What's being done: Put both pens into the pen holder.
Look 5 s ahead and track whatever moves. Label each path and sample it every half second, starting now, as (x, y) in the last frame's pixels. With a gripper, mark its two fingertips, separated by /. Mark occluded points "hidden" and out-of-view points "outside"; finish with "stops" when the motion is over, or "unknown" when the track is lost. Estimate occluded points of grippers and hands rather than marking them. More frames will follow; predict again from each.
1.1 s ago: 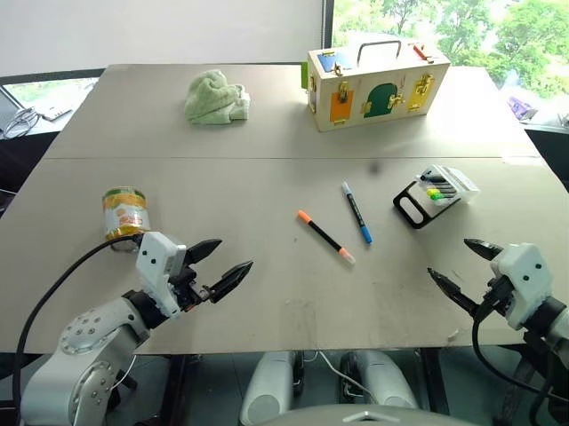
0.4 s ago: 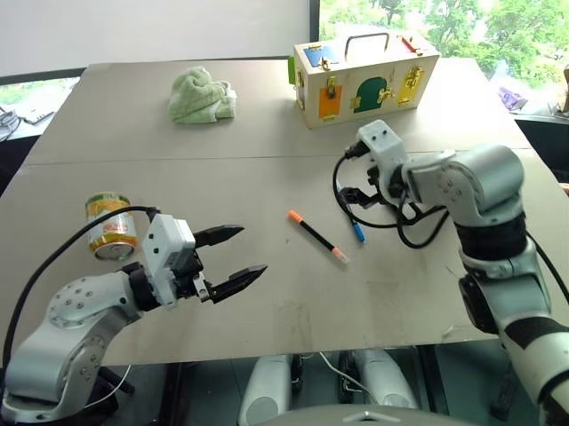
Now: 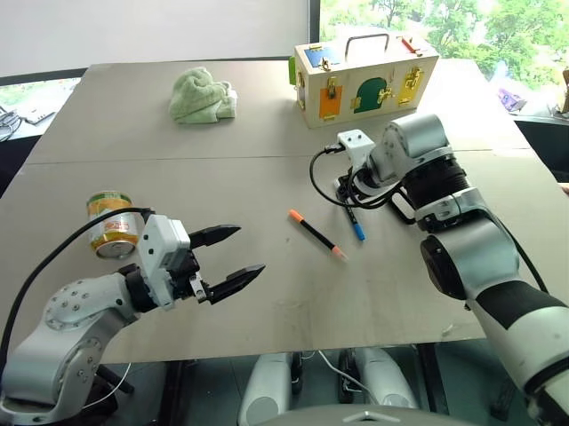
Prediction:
blue-capped marker pen: (350, 211) (349, 196) (422, 124) (424, 164) (437, 184) stops
orange-capped marker pen: (318, 236) (321, 234) (321, 234) (320, 234) (325, 234) (329, 234) (327, 235) (317, 240) (345, 222) (395, 191) (437, 162)
left gripper: (241, 227)/(266, 264) (244, 218)/(271, 255) (276, 193)/(302, 227) (284, 198)/(306, 236) (289, 200)/(307, 239) (319, 204)/(317, 240) (329, 225)/(320, 246) (323, 238)/(319, 244) (353, 218)/(354, 225) (351, 205)/(357, 221) (340, 195)/(352, 220)
right gripper: (350, 192)/(339, 194) (340, 178)/(334, 183) (417, 111)/(413, 118) (424, 138)/(407, 160) (440, 161)/(413, 199) (429, 228)/(408, 272) (433, 253)/(406, 292) (426, 237)/(393, 268) (381, 185)/(350, 196) (400, 164)/(383, 170) (431, 148)/(421, 153)

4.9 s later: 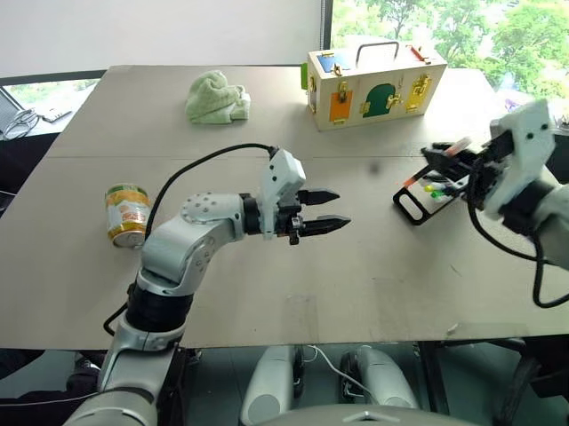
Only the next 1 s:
right gripper: (431, 145)/(421, 150) (431, 161)/(421, 166) (431, 177)/(422, 182)

